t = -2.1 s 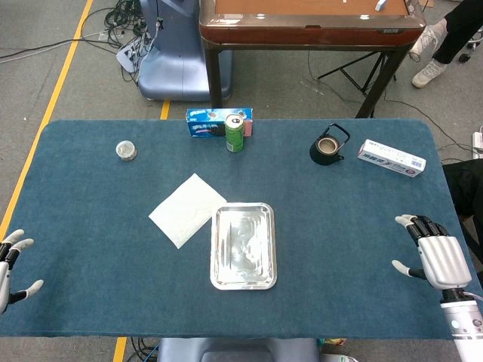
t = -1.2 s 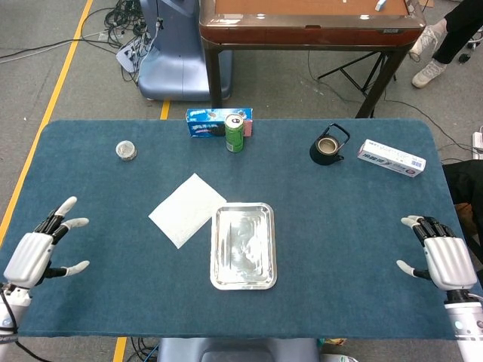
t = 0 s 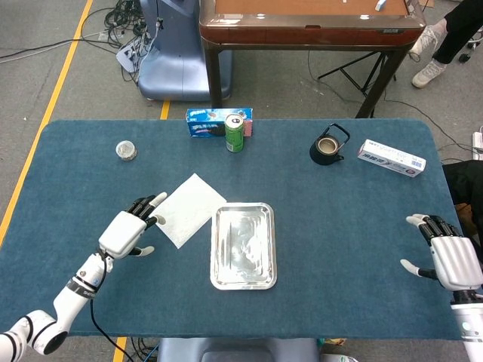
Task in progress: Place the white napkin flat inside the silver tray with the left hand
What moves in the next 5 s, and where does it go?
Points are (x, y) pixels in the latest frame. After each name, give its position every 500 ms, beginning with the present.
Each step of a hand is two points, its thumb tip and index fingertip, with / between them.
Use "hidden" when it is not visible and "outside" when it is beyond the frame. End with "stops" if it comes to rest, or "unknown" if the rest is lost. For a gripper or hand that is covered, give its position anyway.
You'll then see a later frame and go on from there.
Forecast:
left robot hand: (153, 248)/(165, 222) (158, 245)/(171, 221) (162, 244)/(173, 224) (162, 241)/(171, 224) (162, 241)/(171, 224) (164, 240)/(171, 224) (165, 236)/(171, 223) (166, 233)/(170, 224) (166, 231)/(168, 225) (166, 230)/(167, 225) (163, 227)/(164, 224)

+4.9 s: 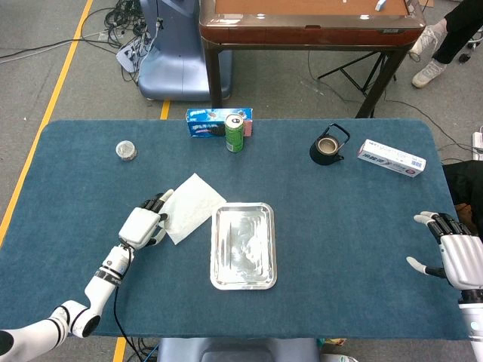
white napkin: (186, 208) (180, 207) (177, 211) (190, 223) (211, 235) (228, 242) (218, 242) (207, 241) (207, 246) (209, 254) (212, 261)
left robot hand: (165, 229)/(165, 225) (158, 220)/(158, 219) (155, 211)/(155, 210) (173, 207)/(174, 206) (200, 210)/(203, 209) (207, 218)/(208, 216) (194, 233)/(196, 231) (183, 243)/(184, 241) (180, 253)/(182, 251) (183, 264)/(185, 262) (188, 273)/(190, 270)
right robot hand: (408, 258)/(414, 218) (405, 259)/(411, 219) (404, 259)/(409, 219) (404, 258)/(411, 219) (406, 258)/(413, 218) (408, 258)/(415, 217) (406, 258)/(413, 217) (411, 258)/(419, 217) (420, 255)/(431, 215) stops

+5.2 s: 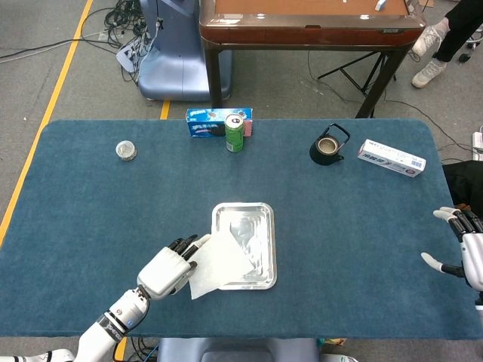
white napkin: (214, 263) (216, 260) (217, 257) (223, 263) (228, 261) stops
left robot hand: (189, 276)/(192, 274) (191, 272)/(194, 269) (193, 272)/(196, 268) (199, 283)/(203, 278) (202, 285)/(209, 277) (201, 286)/(214, 268) (198, 281)/(227, 251) (202, 278)/(231, 253) (209, 285)/(235, 265) (206, 284)/(228, 265) (210, 286)/(231, 269)
right robot hand: (421, 254)/(433, 213) (424, 254)/(437, 213) (426, 254)/(439, 213) (428, 254)/(442, 212) (430, 254)/(444, 212) (431, 254)/(446, 212) (430, 253)/(444, 212) (433, 253)/(448, 212) (437, 254)/(454, 212) stops

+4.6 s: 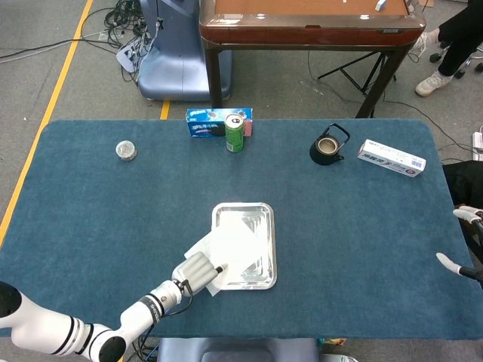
white napkin: (226, 255) (227, 259) (228, 255) (229, 253) (229, 253) (228, 250) (229, 247) stops
left robot hand: (205, 284)/(226, 265) (211, 287)/(232, 270) (214, 282)/(234, 265) (217, 279)/(238, 262) (224, 280)/(244, 264) (225, 275)/(241, 259) (227, 270)/(242, 254) (229, 267)/(244, 251) (225, 267)/(241, 250) (213, 270)/(229, 253) (210, 275)/(225, 259)
right robot hand: (437, 254)/(454, 212) (438, 256)/(455, 213) (444, 256)/(463, 213) (450, 257)/(470, 214) (454, 257)/(476, 214) (460, 257)/(481, 215) (461, 257)/(481, 215) (462, 257)/(481, 215) (462, 257)/(481, 214) (459, 253)/(481, 210) (457, 253)/(480, 209)

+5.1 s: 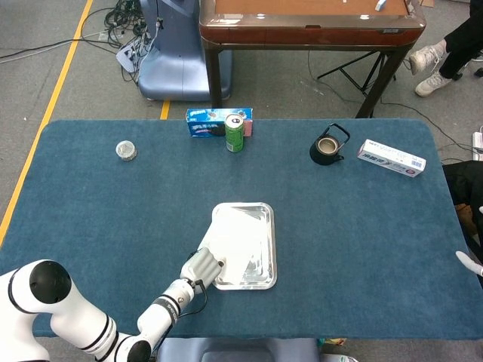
white napkin: (230, 246) (233, 249) (233, 250) (234, 250) (237, 248) (239, 246) stops
left robot hand: (210, 276)/(225, 260) (220, 281)/(236, 265) (220, 278)/(236, 263) (218, 278)/(234, 262) (223, 278)/(238, 262) (227, 275)/(241, 259) (230, 275)/(245, 260) (233, 275)/(247, 259) (234, 272)/(249, 256) stops
right robot hand: (457, 253)/(480, 209) (458, 252)/(481, 209) (461, 254)/(481, 211) (460, 254)/(481, 211) (462, 254)/(481, 211) (462, 255)/(481, 212) (463, 255)/(481, 212) (466, 254)/(481, 212) (469, 254)/(481, 212) stops

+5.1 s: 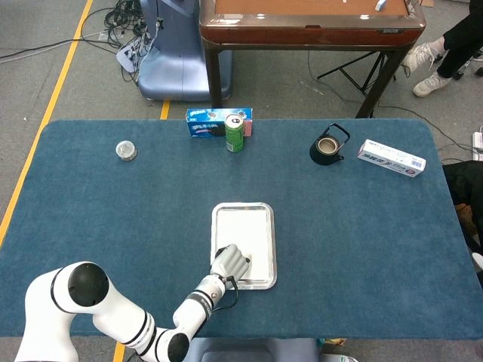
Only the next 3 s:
left robot hand: (237, 272)/(251, 256) (226, 265)/(239, 245) (176, 248)/(194, 217) (118, 251)/(133, 215) (69, 257)/(74, 222) (24, 278)/(21, 241) (27, 277)/(25, 241)
right robot hand: (472, 253)/(481, 212) (466, 254)/(481, 213) (446, 256)/(465, 215) (428, 253)/(441, 213) (411, 250)/(420, 212) (402, 251)/(409, 213) (396, 253)/(401, 215)

